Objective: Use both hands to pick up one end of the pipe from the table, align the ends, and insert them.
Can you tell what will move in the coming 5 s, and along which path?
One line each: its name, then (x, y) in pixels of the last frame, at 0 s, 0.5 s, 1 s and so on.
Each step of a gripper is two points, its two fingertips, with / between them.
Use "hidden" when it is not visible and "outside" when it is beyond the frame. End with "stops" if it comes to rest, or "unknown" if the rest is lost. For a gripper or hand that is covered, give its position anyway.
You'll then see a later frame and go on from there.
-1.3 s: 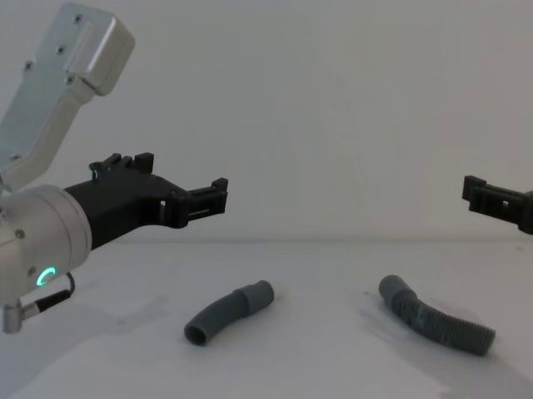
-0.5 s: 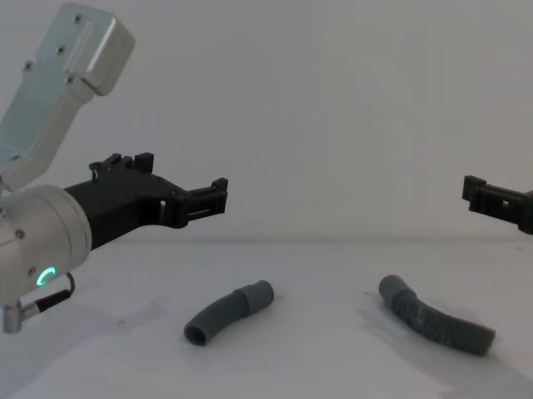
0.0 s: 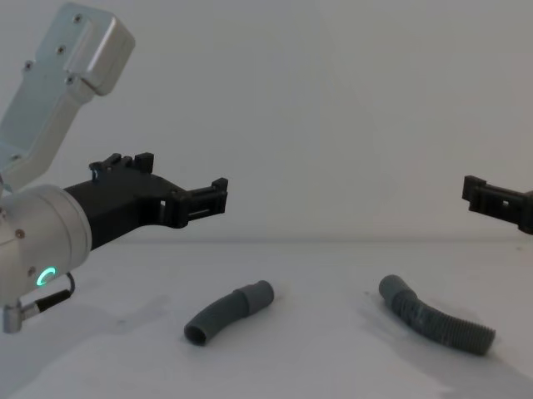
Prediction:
robot's left gripper: (152, 162)/(221, 190) (152, 162)/(221, 190) (155, 169)/(223, 195) (175, 196)/(235, 220) (199, 215)/(256, 241) (202, 236)/(259, 262) (197, 258)/(256, 284) (204, 268)/(261, 294) (205, 274)/(262, 298) (204, 281)/(261, 304) (202, 286)/(258, 310)
robot's right gripper: (467, 182)/outside (467, 182)/outside (452, 186)/(525, 171) (426, 196)/(497, 175) (417, 213)/(485, 189) (406, 240)/(471, 214) (393, 257)/(456, 233) (385, 276)/(448, 252) (385, 293)/(446, 267) (383, 305)/(444, 278) (382, 309)/(443, 283)

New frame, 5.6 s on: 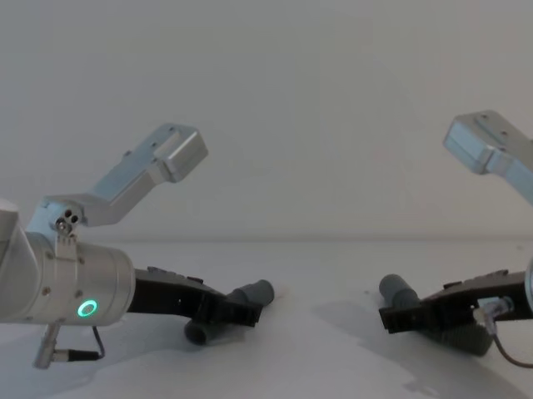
gray hose with white connector: (232, 310) (232, 310) (232, 310) (224, 304) (223, 301) (226, 285) (240, 245) (261, 217) (283, 188) (293, 176) (295, 175)
gray corrugated hose: (432, 321) (432, 321) (432, 321) (432, 321) (427, 319) (427, 301) (433, 254) (438, 209) (444, 165) (458, 158) (479, 174)
robot's left gripper: (200, 289)/(255, 315) (198, 290)/(253, 317) (201, 292)/(248, 315) (212, 298)/(234, 309) (214, 299)/(231, 307) (216, 283)/(232, 292) (231, 237)/(246, 249) (259, 196)/(269, 214) (285, 167)/(289, 190) (292, 160)/(293, 185) (294, 159)/(294, 185)
robot's right gripper: (381, 315)/(443, 289) (382, 320)/(443, 293) (386, 319)/(436, 297) (402, 312)/(423, 303) (410, 309)/(418, 306) (410, 290)/(417, 287) (421, 241)/(427, 237) (430, 192)/(436, 187) (436, 148)/(441, 141) (444, 147)/(449, 140) (474, 169)/(478, 161)

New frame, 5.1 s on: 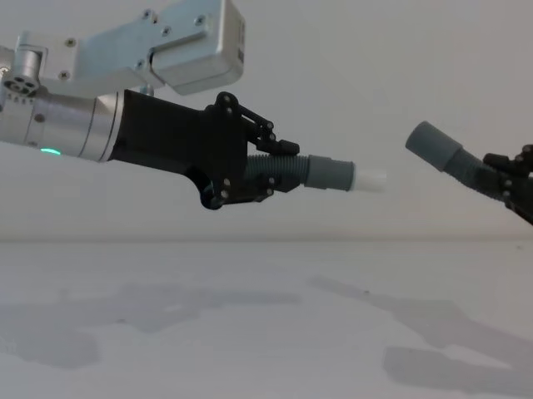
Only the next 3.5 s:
gray corrugated hose: (484, 176) (489, 196) (489, 211) (478, 204) (473, 203) (469, 196) (463, 189) (459, 186)
robot's right gripper: (478, 171)/(482, 163) (487, 193)/(489, 183) (485, 212)/(486, 202) (472, 206)/(472, 196) (467, 204)/(467, 193) (462, 198)/(462, 188) (455, 189)/(455, 179) (450, 186)/(450, 176)

